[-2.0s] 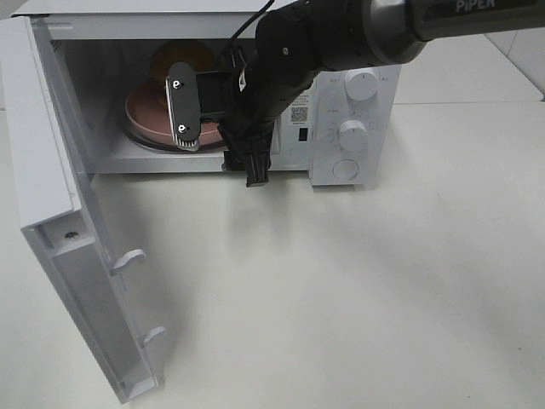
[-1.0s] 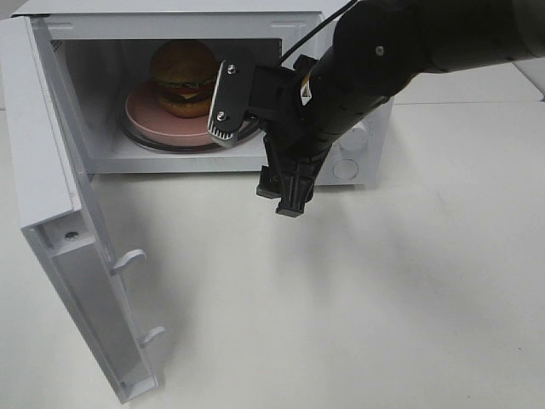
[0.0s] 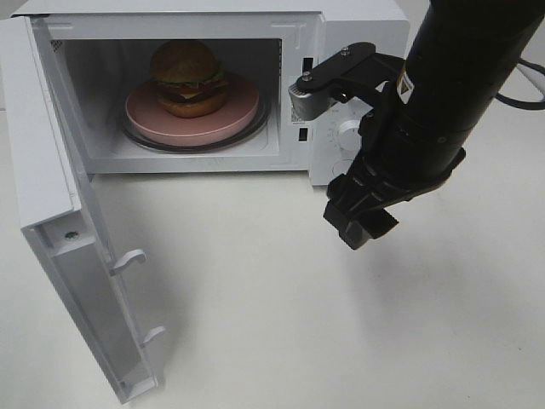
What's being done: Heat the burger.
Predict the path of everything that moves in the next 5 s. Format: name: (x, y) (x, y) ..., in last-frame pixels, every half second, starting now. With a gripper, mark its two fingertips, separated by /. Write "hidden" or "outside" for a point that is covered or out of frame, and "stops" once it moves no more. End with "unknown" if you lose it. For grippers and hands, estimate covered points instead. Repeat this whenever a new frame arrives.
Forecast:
right gripper: (354, 245)/(350, 237) (419, 284)/(410, 273) (468, 325)/(458, 312) outside outside outside outside outside outside outside outside

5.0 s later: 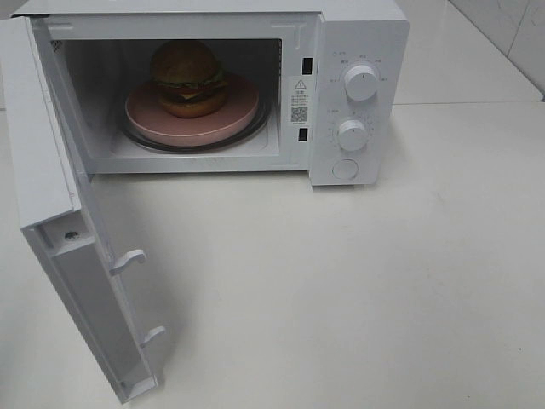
white microwave door: (70, 196) (70, 196) (70, 196) (70, 196) (71, 196) (112, 180) (141, 160) (153, 146) (163, 134) (173, 123) (175, 117)
left gripper: outside outside outside outside (23, 166)/(26, 175) (71, 176)/(76, 185) (129, 166)/(134, 175) (165, 142)/(170, 151) (196, 115)/(200, 124) (226, 89)/(231, 97) (257, 85)/(261, 93)

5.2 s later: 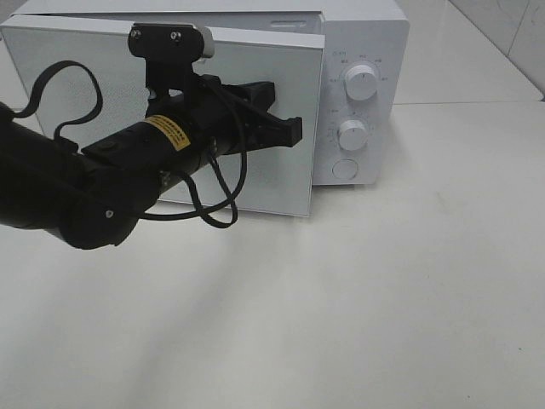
white microwave door: (175, 116) (175, 109) (175, 105) stops
left gripper: (270, 85)/(273, 94) (285, 77)/(289, 84) (286, 67)/(290, 75) (287, 64)/(290, 70) (301, 116)/(306, 122) (283, 181)/(282, 189) (255, 245)/(249, 256) (96, 203)/(89, 213) outside outside outside

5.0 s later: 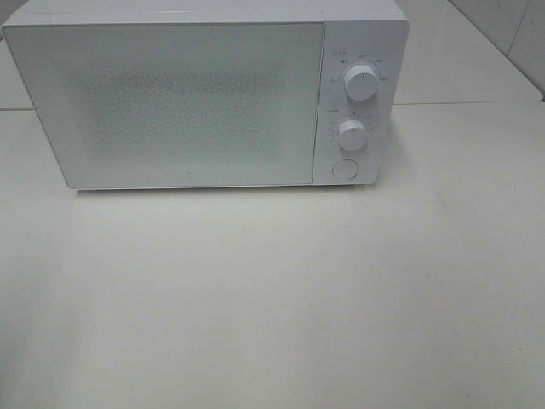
right gripper: outside outside outside outside outside outside (526, 107)/(533, 92) (494, 109)/(500, 96) (444, 123)/(489, 111) (396, 142)/(483, 134) (367, 151)/(467, 148)

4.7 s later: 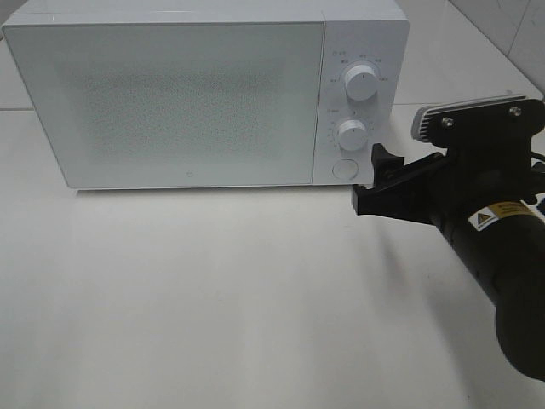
right gripper: (376, 151)/(477, 147) (361, 152)/(460, 148) (343, 152)/(434, 149) (337, 143)/(415, 141) (326, 135)/(395, 134) (318, 127)/(385, 126) (318, 128)/(383, 127) (321, 129)/(381, 128) (331, 131)/(373, 130) (337, 129)/(367, 134) (340, 126)/(365, 140)

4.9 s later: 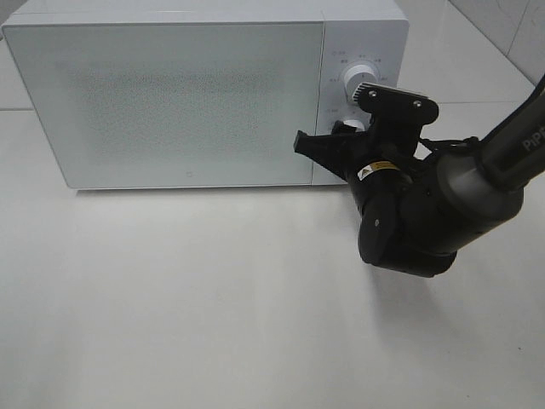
right gripper: (339, 127)/(366, 139) (345, 124)/(360, 144) (351, 122)/(353, 148) (354, 121)/(350, 149) (354, 121)/(350, 149) (344, 116)/(344, 157) (327, 112)/(338, 168) (302, 150)/(319, 157) (290, 190)/(309, 158) (311, 225)/(323, 194) (378, 271)/(373, 253)

